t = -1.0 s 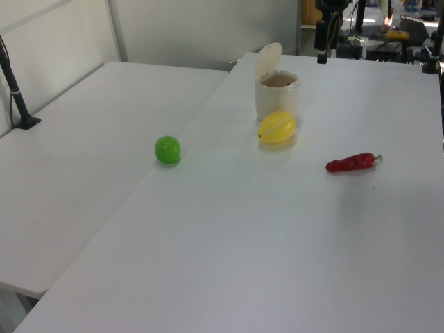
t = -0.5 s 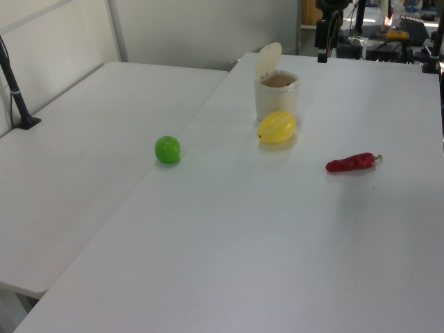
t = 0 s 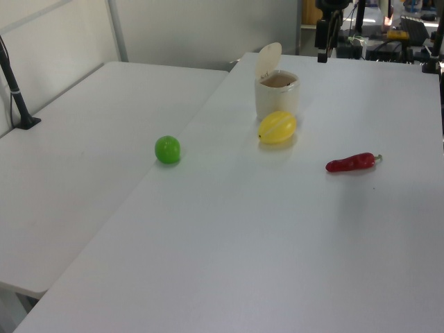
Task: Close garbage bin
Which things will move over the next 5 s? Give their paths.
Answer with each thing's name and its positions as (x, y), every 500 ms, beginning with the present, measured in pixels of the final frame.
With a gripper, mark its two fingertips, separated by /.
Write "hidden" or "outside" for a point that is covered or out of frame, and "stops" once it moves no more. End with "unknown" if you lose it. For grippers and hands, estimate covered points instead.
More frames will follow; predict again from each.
gripper: (332, 47)/(322, 61) (331, 49)/(322, 62) (326, 59)/(326, 59) (328, 57)/(328, 57) (317, 43)/(316, 43) (289, 34)/(289, 34) (276, 29)/(276, 29) (272, 30)/(272, 30) (271, 40)/(271, 40) (271, 41)/(271, 41) (276, 51)/(276, 51)

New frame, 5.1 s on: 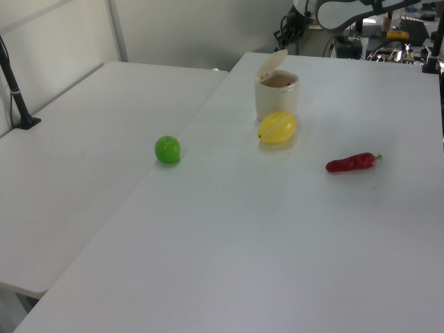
white garbage bin lid: (271, 65) (274, 71) (276, 76) stops
gripper: (277, 53)/(277, 53) (283, 64)/(282, 64) (285, 75)/(285, 75) (286, 78)/(285, 78) (286, 81)/(286, 81) (285, 82)/(285, 82) (285, 82)/(285, 82) (284, 79)/(284, 79) (285, 68)/(285, 68) (297, 74)/(297, 74) (330, 66)/(329, 66)

